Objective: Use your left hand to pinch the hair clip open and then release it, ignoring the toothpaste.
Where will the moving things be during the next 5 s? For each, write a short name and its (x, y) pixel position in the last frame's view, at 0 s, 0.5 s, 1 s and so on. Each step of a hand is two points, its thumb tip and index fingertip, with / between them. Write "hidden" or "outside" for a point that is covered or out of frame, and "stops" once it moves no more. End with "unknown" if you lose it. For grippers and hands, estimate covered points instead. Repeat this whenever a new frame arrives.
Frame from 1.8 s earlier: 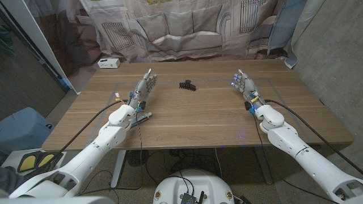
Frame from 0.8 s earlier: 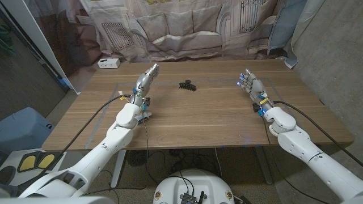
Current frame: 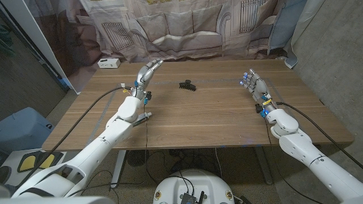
left robot hand: (163, 61)/(159, 60) (167, 59)/(161, 54) (172, 59)/(165, 52) (175, 61)/(168, 51) (178, 63)/(172, 50) (179, 64)/(175, 52) (180, 69)/(179, 55) (180, 72)/(182, 59) (180, 74)/(185, 62) (181, 75)/(187, 66) (181, 76)/(188, 68)
right robot hand: (251, 69)/(245, 74) (254, 68)/(248, 73) (257, 68)/(251, 73) (258, 69)/(253, 73) (260, 69)/(255, 73) (259, 69)/(255, 73) (259, 70)/(255, 74) (260, 71)/(255, 75) (260, 71)/(256, 75) stops

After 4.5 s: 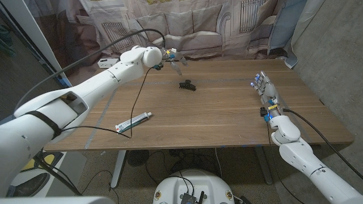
left robot hand: (181, 75)/(187, 66) (181, 76)/(188, 68) (182, 78)/(189, 70) (183, 80)/(191, 71) (183, 82)/(192, 73) (184, 83)/(191, 74) (185, 85)/(191, 75) (185, 86)/(191, 76) (186, 87)/(192, 78) stops

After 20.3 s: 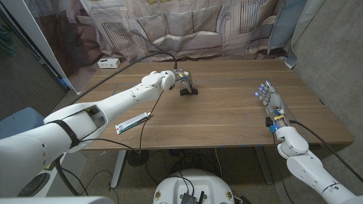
left robot hand: (191, 92)/(192, 86) (191, 93)/(192, 86) (192, 93)/(192, 86) (194, 92)/(193, 84) (195, 89)/(194, 81) (194, 85)/(191, 76) (191, 80)/(188, 69) (191, 77)/(184, 68) (182, 70)/(176, 65) (172, 65)/(171, 69) (162, 66)/(166, 69)
right robot hand: (267, 81)/(262, 86) (267, 81)/(262, 86) (267, 80)/(262, 86) (267, 80)/(262, 85) (266, 79)/(261, 84) (264, 77)/(259, 81) (261, 74)/(255, 78) (256, 72)/(251, 75) (255, 71)/(249, 74) (252, 70)/(247, 74) (250, 71)/(245, 75)

